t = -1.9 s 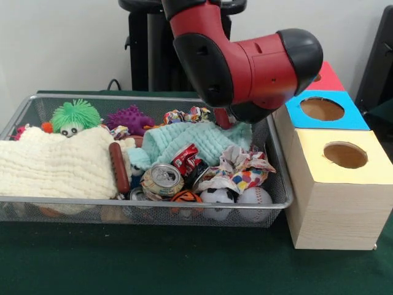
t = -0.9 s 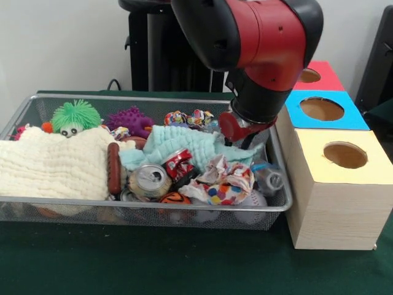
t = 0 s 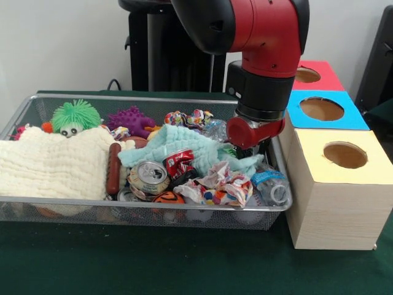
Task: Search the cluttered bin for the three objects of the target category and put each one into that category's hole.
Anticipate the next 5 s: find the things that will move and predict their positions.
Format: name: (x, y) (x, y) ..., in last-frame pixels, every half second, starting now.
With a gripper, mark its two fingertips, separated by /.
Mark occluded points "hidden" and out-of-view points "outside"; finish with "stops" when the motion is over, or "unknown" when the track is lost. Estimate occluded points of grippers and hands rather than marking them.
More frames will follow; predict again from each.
gripper: (253, 172)/(240, 179) (247, 166)/(234, 173) (227, 134)/(214, 140) (225, 122)/(211, 128) (222, 129)/(208, 136) (224, 138)/(211, 146) (222, 138)/(208, 145) (223, 138)/(209, 145) (223, 137)/(210, 145) (232, 150)/(218, 157) (238, 152)/(224, 160)

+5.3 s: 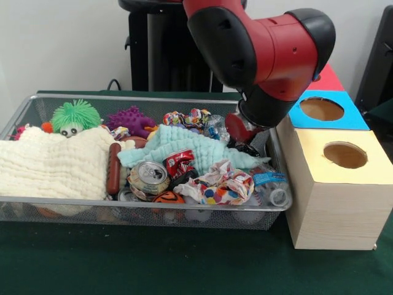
crushed clear plastic bottle: (216, 129) (216, 129) (216, 129) (216, 129) (215, 129) (216, 131) (220, 133) (225, 135) (229, 136) (232, 136) (234, 135)
gripper: (240, 149)/(227, 156) (241, 134)/(228, 141) (241, 131)/(228, 138) (237, 140)/(224, 147) (229, 143)/(217, 150) (222, 144)/(209, 151) (214, 141)/(199, 147) (212, 142)/(198, 148) (212, 144)/(198, 151) (214, 138)/(199, 144) (213, 127)/(198, 133)

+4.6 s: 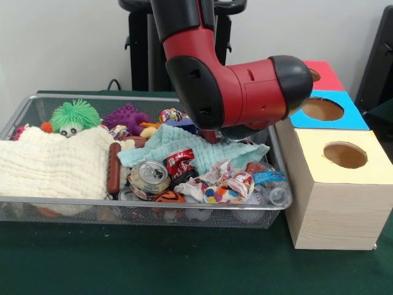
crushed clear plastic bottle: (233, 136) (234, 135) (235, 135) (235, 135) (236, 136) hidden (242, 137) (242, 134) (240, 131) stops
gripper: (214, 134)/(199, 140) (213, 126)/(197, 132) (205, 129)/(205, 130) (207, 130)/(207, 130) (214, 135)/(214, 135) (224, 152)/(224, 152) (222, 151)/(222, 151) (219, 136)/(219, 136) (211, 124)/(211, 124) (215, 123)/(215, 123) (242, 129)/(242, 129)

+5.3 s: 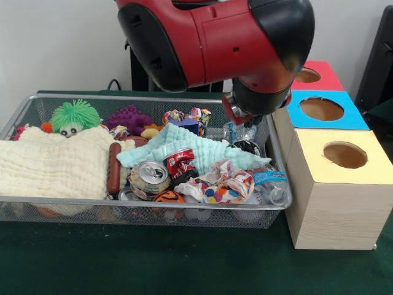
gripper: (249, 127)/(249, 127) (246, 120)/(246, 120) (253, 147)/(253, 147) (242, 147)/(242, 147) (239, 128)/(239, 128) (237, 128)/(237, 128) (231, 131)/(231, 131) (231, 132)/(231, 132) (239, 126)/(225, 138) (239, 127)/(225, 138) (234, 127)/(220, 139)

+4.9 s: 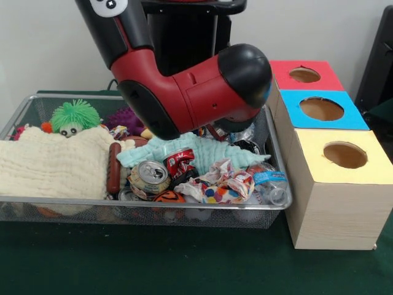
gripper: (235, 127)/(221, 139) (234, 127)/(220, 139) (233, 133)/(231, 135) (238, 147)/(238, 147) (245, 149)/(245, 149) (248, 141)/(239, 149) (251, 136)/(238, 148) (250, 140)/(238, 153) (242, 139)/(229, 151) (238, 125)/(225, 138) (232, 113)/(219, 125)

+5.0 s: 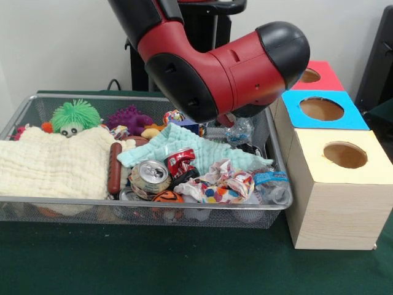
gripper: (232, 113)/(219, 125) (233, 116)/(220, 128) (231, 121)/(217, 133) (234, 120)/(221, 133) (239, 122)/(226, 134) (243, 131)/(230, 143) (246, 135)/(233, 147) (248, 129)/(235, 142) (249, 132)/(237, 143) (241, 141)/(241, 141) (241, 141)/(241, 141)

